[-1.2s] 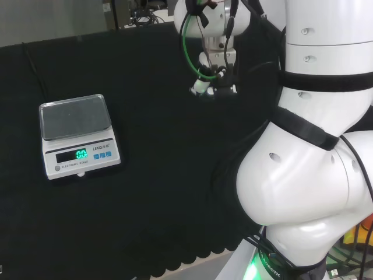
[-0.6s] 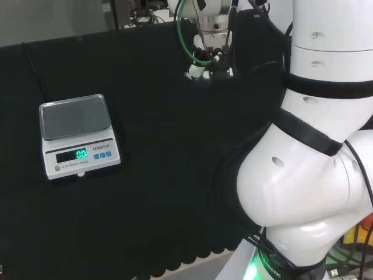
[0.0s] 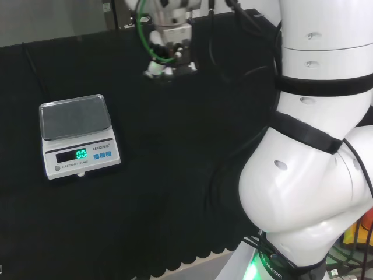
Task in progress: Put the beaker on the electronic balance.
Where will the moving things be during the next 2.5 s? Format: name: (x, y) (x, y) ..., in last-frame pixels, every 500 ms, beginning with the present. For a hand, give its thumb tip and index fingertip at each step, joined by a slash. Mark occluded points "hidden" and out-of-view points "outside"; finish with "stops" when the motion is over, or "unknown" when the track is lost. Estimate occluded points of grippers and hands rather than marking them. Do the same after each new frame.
clear glass beaker: (161, 71) (104, 82) (79, 102) (76, 110) (75, 112) (75, 113)
five-fingered robot hand: (149, 76)/(153, 57) (91, 90)/(92, 68) (67, 112)/(65, 89) (64, 120)/(61, 96) (63, 122)/(60, 99) (57, 120)/(45, 85)

